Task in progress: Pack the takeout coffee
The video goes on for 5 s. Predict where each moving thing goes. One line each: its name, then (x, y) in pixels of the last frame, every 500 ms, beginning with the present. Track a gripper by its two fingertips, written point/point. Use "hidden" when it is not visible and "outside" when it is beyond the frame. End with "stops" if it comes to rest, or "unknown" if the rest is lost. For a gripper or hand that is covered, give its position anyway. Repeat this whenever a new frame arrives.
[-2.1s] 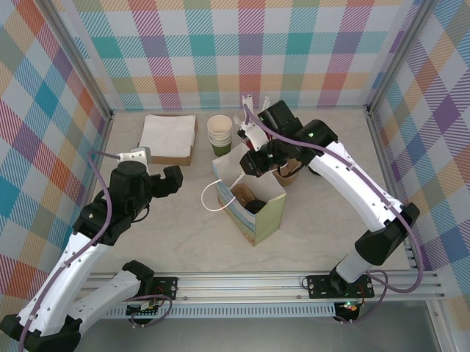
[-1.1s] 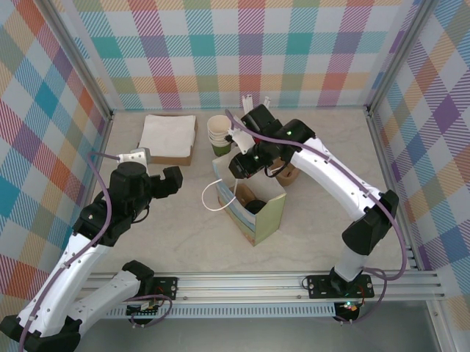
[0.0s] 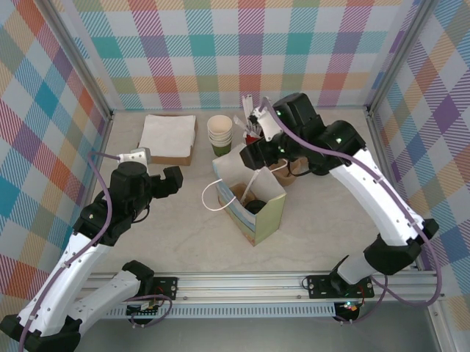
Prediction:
white wrapped straw: (250, 186) (259, 197) stops
robot's left gripper: (147, 175)/(175, 169) (148, 175)/(176, 169) (150, 172)/(179, 166) (148, 159)/(175, 150) (158, 147)/(183, 143) (169, 149)/(188, 149) (173, 145)/(191, 145) (173, 147)/(190, 148) (175, 144)/(187, 145) (177, 145)/(184, 146) (180, 147)/(180, 147)
robot's right gripper: (243, 155)/(259, 145) (252, 164)/(272, 150) (258, 174)/(282, 156) (258, 175)/(282, 158) stops

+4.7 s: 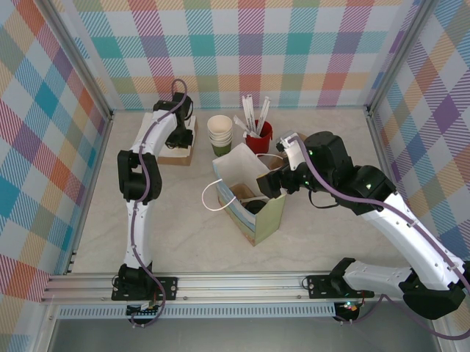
white paper napkin: (166, 133) (166, 133) (167, 115) (200, 105) (216, 112) (220, 131) (222, 145) (225, 151) (238, 150) (252, 158) (256, 164)
robot's left gripper: (179, 147)/(182, 147) (179, 146)/(179, 146) (175, 116)/(175, 116) (192, 105)/(192, 105) (208, 116)/(208, 116) (216, 123)/(216, 123) (217, 124)/(217, 124) (214, 120)/(215, 126) (181, 127)/(195, 149) (165, 151)/(188, 159) (153, 174)/(179, 175)
robot's right gripper: (259, 178)/(283, 161) (259, 178)/(283, 161) (259, 178)/(283, 161) (252, 167)/(272, 141) (236, 157)/(247, 118) (215, 150)/(223, 111) (211, 147)/(217, 128) (222, 139)/(222, 138) (240, 141)/(240, 140) (251, 147)/(251, 147) (253, 152)/(253, 151)

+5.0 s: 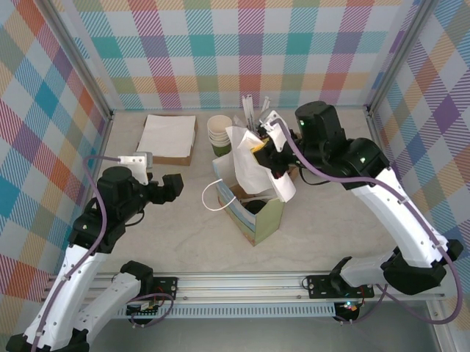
white paper napkin: (256, 164) (252, 173) (252, 179) (251, 182) (248, 181) (246, 180) (244, 182) (244, 185) (243, 186) stops
robot's right gripper: (253, 152)/(253, 151) (245, 161)/(245, 160) (242, 169)/(243, 168) (241, 173)/(241, 172) (236, 172)/(236, 171) (237, 174)/(237, 173) (236, 176)/(236, 176) (235, 182)/(236, 181) (232, 184)/(239, 176) (231, 181)/(241, 166) (240, 171)/(260, 148)

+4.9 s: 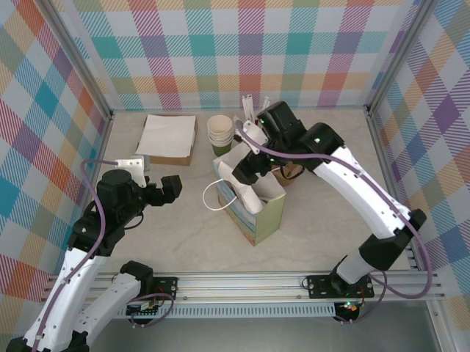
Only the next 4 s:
robot's left gripper: (150, 177)/(178, 177) (149, 178)/(177, 176) (142, 178)/(170, 174) (136, 185)/(166, 180) (135, 186)/(164, 181) (139, 188)/(168, 185) (146, 181)/(173, 180) (153, 177)/(178, 178) (147, 173)/(172, 171)
robot's right gripper: (236, 172)/(252, 152) (262, 160)/(286, 143) (301, 157)/(331, 153) (321, 175)/(350, 179) (319, 177)/(345, 182) (308, 169)/(333, 170) stops

